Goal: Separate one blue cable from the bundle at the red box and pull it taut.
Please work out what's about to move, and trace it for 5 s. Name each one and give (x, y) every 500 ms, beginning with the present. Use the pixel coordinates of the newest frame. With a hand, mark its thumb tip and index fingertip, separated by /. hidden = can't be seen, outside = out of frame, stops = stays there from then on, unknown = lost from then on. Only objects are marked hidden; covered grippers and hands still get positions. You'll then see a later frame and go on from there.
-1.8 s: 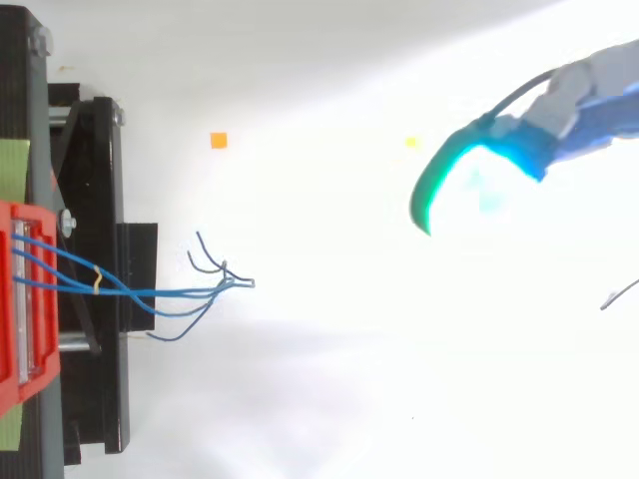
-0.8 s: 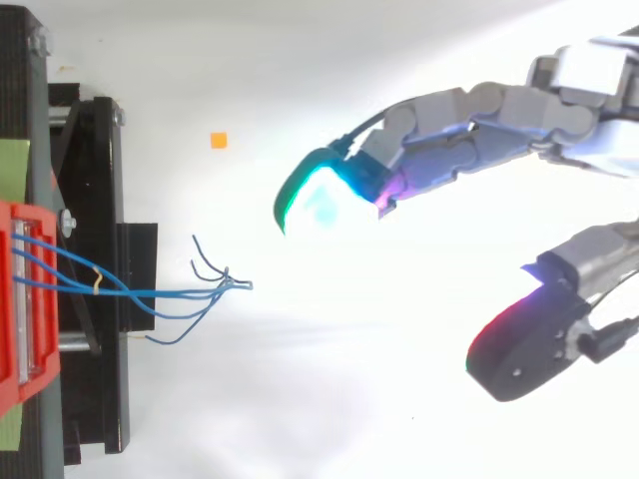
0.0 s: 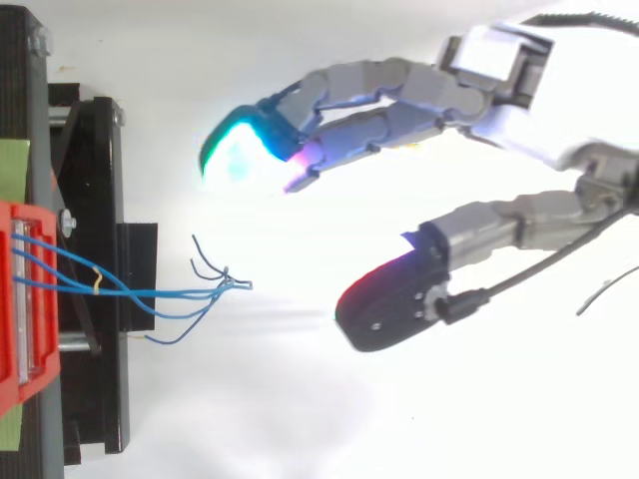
blue cable: (160, 287) (160, 287) (160, 287) (160, 287) (160, 287) (160, 287) (160, 291) (157, 309) (158, 315) (157, 317) (153, 324)
blue cable: (150, 286) (150, 286) (150, 286) (150, 286) (150, 286) (150, 286) (150, 288) (148, 303) (147, 317) (145, 323) (143, 330)
blue cable with yellow tag: (150, 298) (150, 298) (150, 298) (150, 298) (150, 298) (150, 298) (150, 299) (151, 314) (151, 329) (150, 336) (149, 344)
robot hand: (332, 312)/(220, 195) (308, 316)/(206, 200) (245, 332)/(168, 230) (210, 341)/(143, 252) (194, 349)/(125, 272) (181, 357)/(108, 293) (175, 361)/(100, 307) (177, 372)/(104, 330) (177, 373)/(109, 341) (171, 372)/(110, 346) (161, 379)/(107, 357)

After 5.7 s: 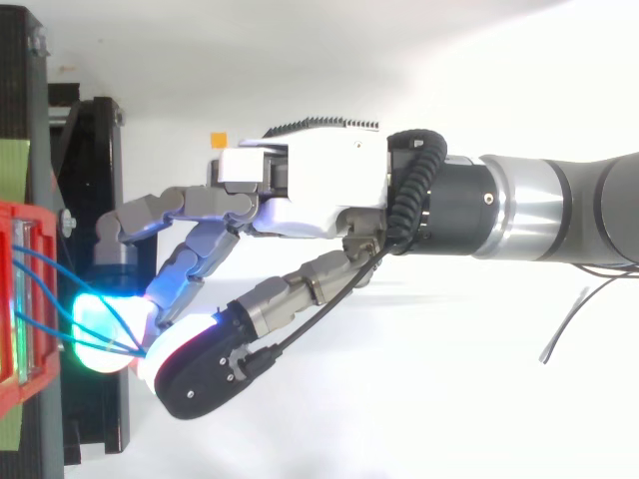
blue cable: (147, 334) (150, 336) (153, 337) (163, 327) (169, 321) (169, 319) (168, 314) (170, 309) (170, 316) stops
blue cable with yellow tag: (148, 355) (148, 360) (148, 364) (147, 370) (148, 383) (149, 379) (148, 374) (147, 365) (146, 371) stops
robot hand: (148, 389)/(102, 371) (155, 395)/(111, 378) (163, 401)/(121, 385) (181, 409)/(142, 381) (198, 421)/(155, 380) (172, 383)/(154, 378) (166, 384)/(151, 371) (181, 395)/(153, 364) (182, 406)/(150, 372) (185, 408)/(147, 372) (187, 410)/(152, 373)

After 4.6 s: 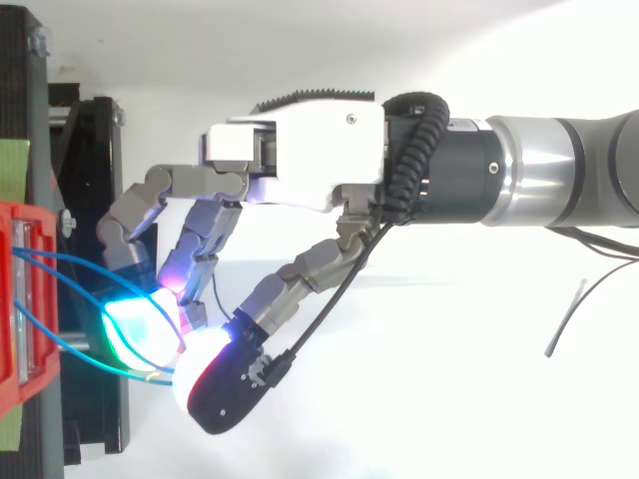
blue cable: (167, 315) (169, 314) (171, 313) (173, 311) (177, 300) (182, 289) (177, 268) (173, 247) (169, 230) (170, 236) (173, 241)
blue cable: (140, 345) (141, 347) (142, 349) (143, 350) (147, 345) (151, 340) (151, 319) (150, 300) (148, 288) stops
blue cable with yellow tag: (146, 371) (146, 373) (146, 375) (147, 377) (151, 371) (155, 364) (157, 345) (158, 328) (157, 317) stops
robot hand: (186, 408)/(146, 371) (188, 410)/(154, 373) (190, 413)/(162, 375) (192, 415)/(170, 377) (207, 410)/(181, 369) (222, 404)/(192, 360) (198, 347)/(190, 335) (177, 297)/(187, 311) (170, 277)/(186, 290) (169, 283)/(183, 293) (168, 283)/(184, 296)

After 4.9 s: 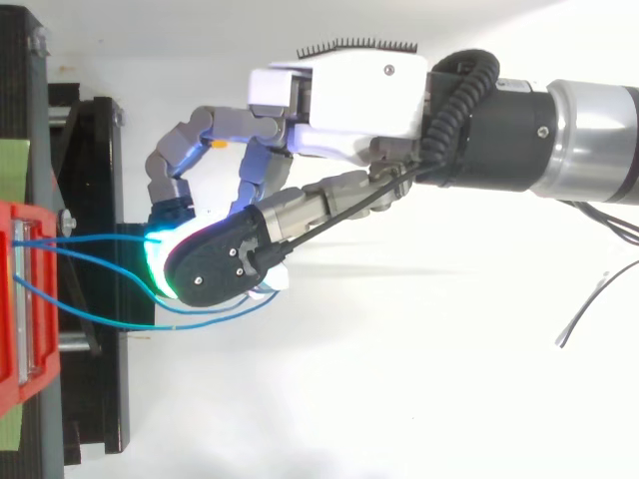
blue cable: (171, 242) (180, 239) (181, 236) (177, 241) (173, 199) (170, 196) (170, 206) (171, 215) (174, 219) stops
blue cable: (149, 288) (151, 289) (152, 285) (152, 289) (151, 268) stops
robot hand: (165, 280)/(182, 297) (183, 293)/(194, 291) (184, 297)/(194, 290) (180, 275)/(195, 302) (182, 212)/(200, 248) (176, 210)/(194, 247) (171, 202)/(191, 259) (167, 210)/(187, 266) (166, 235)/(182, 267) (165, 235)/(176, 269) (170, 226)/(179, 266)

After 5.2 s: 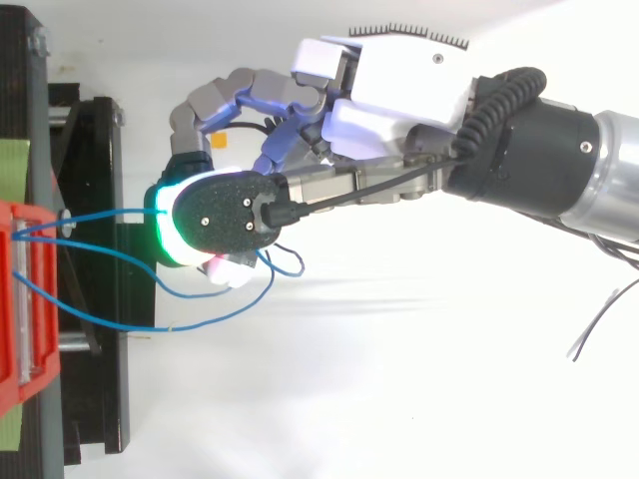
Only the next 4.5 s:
blue cable: (178, 217) (180, 214) (187, 208) (187, 211) (192, 236) (196, 258) (198, 268) stops
blue cable: (149, 268) (149, 268) (150, 264) (150, 264) (146, 275) (142, 300) (139, 333) (135, 331) stops
blue cable with yellow tag: (161, 311) (161, 312) (166, 306) (161, 309) (132, 352) (115, 369) (116, 346) (110, 352) stops
robot hand: (172, 224)/(181, 264) (171, 219)/(178, 262) (172, 210)/(179, 256) (178, 213)/(186, 258) (207, 247)/(219, 280) (234, 273)/(247, 300) (248, 280)/(257, 313) (247, 281)/(248, 317) stops

